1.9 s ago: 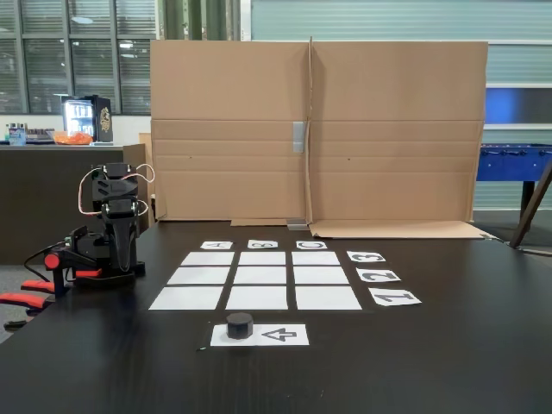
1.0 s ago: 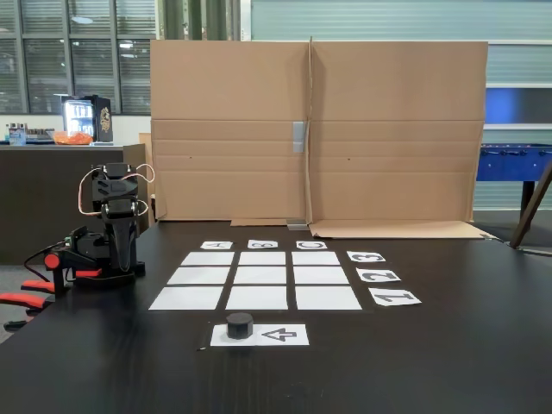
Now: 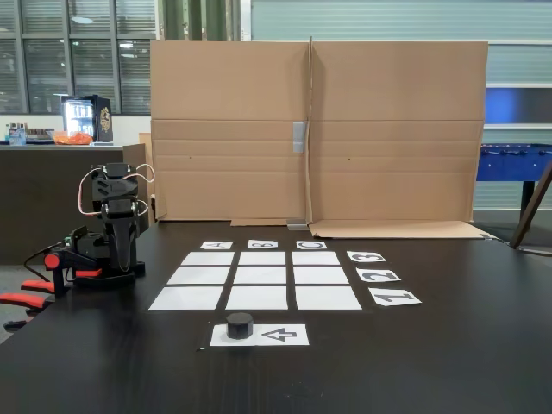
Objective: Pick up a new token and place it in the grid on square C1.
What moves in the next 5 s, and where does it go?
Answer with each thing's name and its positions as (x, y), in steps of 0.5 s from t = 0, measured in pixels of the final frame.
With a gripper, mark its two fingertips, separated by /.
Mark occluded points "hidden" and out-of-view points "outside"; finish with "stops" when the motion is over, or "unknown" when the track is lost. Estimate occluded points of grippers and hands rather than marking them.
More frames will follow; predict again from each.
black robot gripper: (125, 270)/(125, 272) (129, 273)/(129, 274) (129, 250)/(129, 251) (134, 240)/(139, 222) (149, 248)/(164, 204) (171, 251)/(192, 212) (188, 274)/(216, 247) (202, 285)/(241, 267) (211, 300)/(253, 284) (221, 308)/(270, 296) (226, 314)/(267, 310)

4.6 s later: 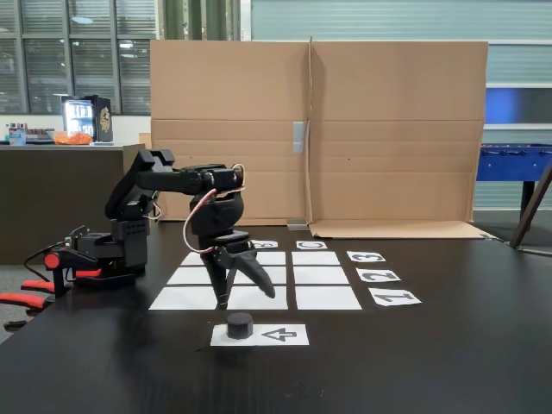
black cylindrical token: (240, 325) (240, 325) (240, 325) (232, 323) (229, 303) (248, 283) (273, 271) (291, 267) (304, 273) (310, 276) (327, 291)
black robot gripper: (223, 310)/(273, 298) (227, 316)/(266, 313) (230, 321)/(258, 329) (230, 320)/(246, 329) (230, 299)/(244, 309) (244, 280)/(262, 287) (267, 268)/(288, 273) (284, 266)/(304, 268) (295, 271)/(318, 274) (302, 276)/(324, 277) (304, 282)/(331, 280)

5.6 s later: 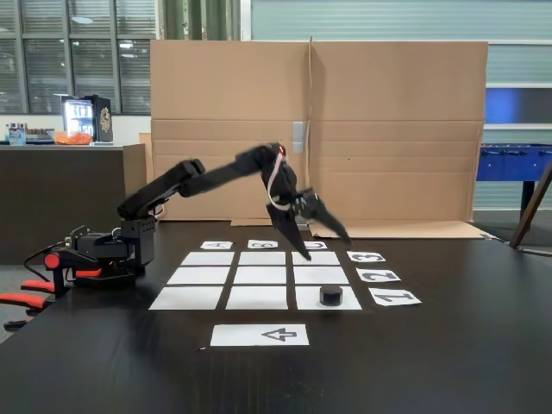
black robot gripper: (310, 260)/(351, 244) (285, 199)/(317, 157) (210, 137)/(220, 69) (125, 100)/(126, 51) (100, 164)/(100, 134) (103, 198)/(103, 178) (111, 229)/(111, 224) (115, 256)/(115, 257) (115, 268)/(115, 270) stops

